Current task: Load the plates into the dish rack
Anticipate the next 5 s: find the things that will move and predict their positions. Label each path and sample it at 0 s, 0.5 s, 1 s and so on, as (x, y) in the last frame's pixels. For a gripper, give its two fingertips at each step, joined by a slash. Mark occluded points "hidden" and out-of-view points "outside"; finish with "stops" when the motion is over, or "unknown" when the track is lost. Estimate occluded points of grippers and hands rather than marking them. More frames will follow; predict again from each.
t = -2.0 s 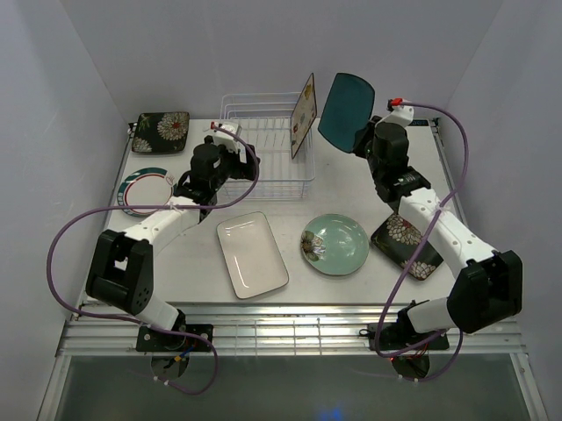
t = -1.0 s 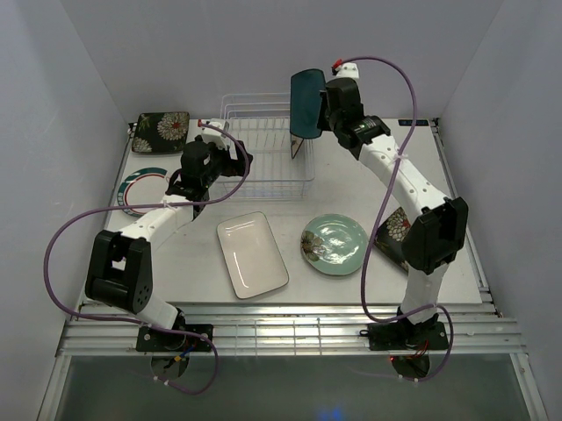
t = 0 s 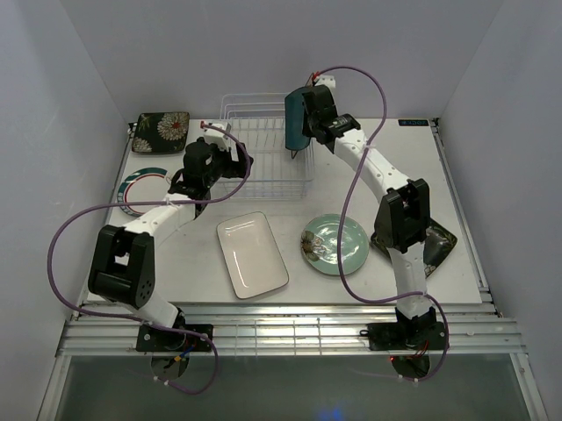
dark teal square plate: (299, 118) (294, 121) hidden hidden hidden (291, 110) (289, 111) (288, 113) stops
robot's right gripper: (311, 126)/(311, 126) (303, 130)/(303, 130) (298, 134)/(298, 134) (295, 136)/(295, 136) (297, 128)/(297, 128) (298, 116)/(298, 116) (296, 120)/(296, 120) stops

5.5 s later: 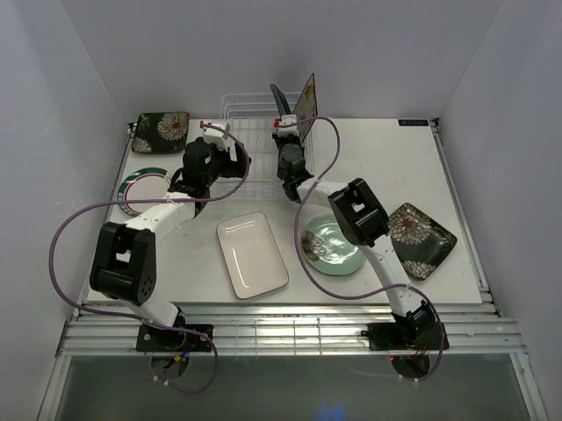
robot's right gripper: (291, 126)/(293, 126) (289, 127)/(294, 127) (287, 140)/(288, 140) (279, 144)/(287, 144) (277, 146)/(288, 145) (280, 138)/(295, 139) (280, 110)/(302, 111) (281, 113)/(302, 114) (283, 112)/(300, 114) (285, 120)/(298, 121) (291, 120)/(294, 121)

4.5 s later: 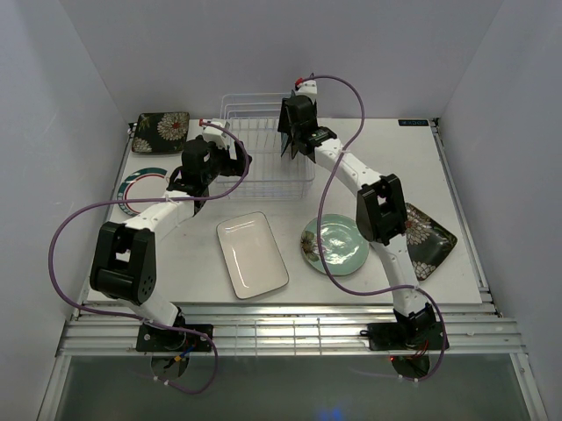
robot's right gripper: (284, 120)/(299, 121) (290, 120)/(294, 120) (292, 124)/(294, 124) (293, 123)/(294, 123) (295, 128)/(296, 128) (293, 125)/(294, 125) (293, 121)/(294, 121) (289, 119)/(298, 120) (282, 107)/(303, 108) (297, 134)/(324, 133) (334, 195)/(360, 196)

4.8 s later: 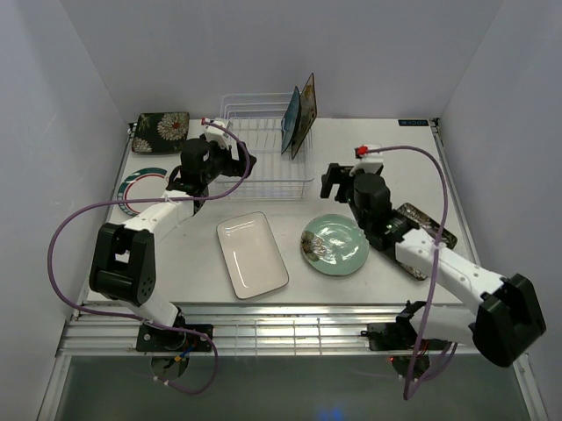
light green round flower plate: (335, 245) (335, 245) (335, 245) (335, 245) (335, 245) (335, 245) (333, 243) (334, 242) (339, 238) (336, 220) (334, 202)
robot's left gripper: (231, 152)/(255, 158) (239, 157)/(262, 164) (247, 160)/(269, 169) (251, 162)/(274, 173) (252, 163)/(275, 173) (251, 162)/(274, 173) (251, 162)/(274, 173) (251, 162)/(274, 173) (249, 161)/(273, 172) (249, 161)/(273, 172) (245, 160)/(269, 170)
robot's right gripper: (323, 175)/(351, 175) (346, 225)/(370, 230) (357, 242)/(378, 258) (352, 251)/(371, 268) (352, 248)/(364, 263) (350, 247)/(359, 259) (354, 254)/(354, 254) (357, 255)/(357, 255) (366, 250)/(366, 250) (371, 237)/(371, 237) (369, 220)/(369, 220)

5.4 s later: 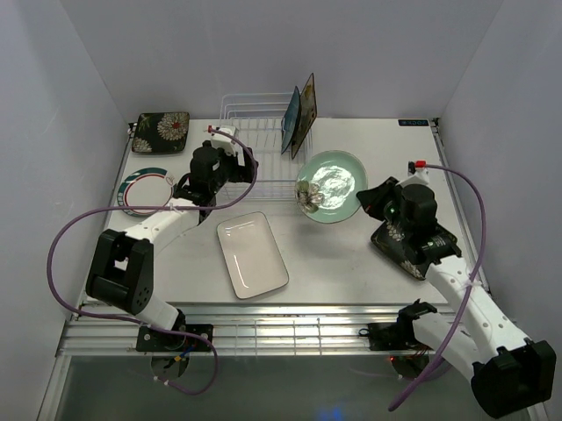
light green round flower plate: (331, 187) (313, 146) (291, 117) (276, 109) hidden (285, 106) (283, 109) (282, 112) (282, 114) (281, 116) (280, 119)
robot's left gripper: (231, 157)/(257, 163) (230, 157)/(255, 162) (231, 158)/(256, 163) (231, 158)/(256, 163) (231, 159)/(256, 164) (231, 159)/(256, 164) (231, 159)/(256, 164) (231, 159)/(256, 164) (226, 157)/(252, 160) (207, 151)/(232, 148) (205, 151)/(230, 147)
robot's right gripper: (359, 193)/(359, 193) (341, 139)/(342, 140) (320, 116)/(321, 116) (292, 105)/(292, 105) (295, 104)/(295, 104) (298, 97)/(298, 97) (295, 105)/(295, 105) (290, 110)/(290, 110) (290, 110)/(290, 110) (289, 111)/(289, 111) (282, 121)/(282, 121)

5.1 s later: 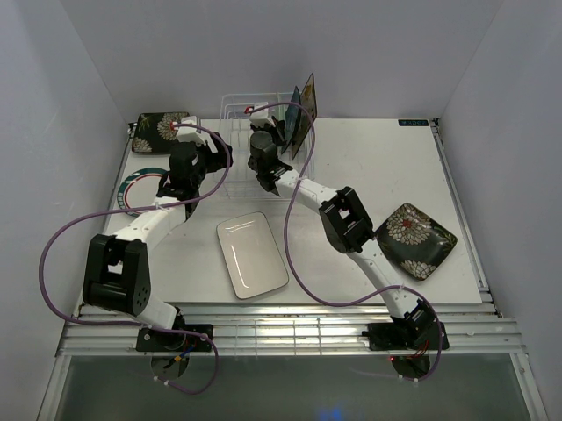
robot's left gripper: (205, 151)/(229, 147) (205, 151)/(230, 147) (205, 151)/(230, 147) (205, 150)/(230, 147) (208, 150)/(233, 147) (229, 157)/(251, 161) (250, 165)/(268, 177) (271, 176)/(285, 196) stops
robot's right gripper: (282, 121)/(282, 121) (280, 121)/(281, 121) (273, 126)/(279, 125) (276, 125)/(283, 124) (313, 163)/(322, 163) (344, 200)/(366, 202) (361, 226)/(388, 235) (375, 233)/(400, 246) (361, 224)/(387, 233) (363, 228)/(383, 235) (368, 235)/(378, 237)

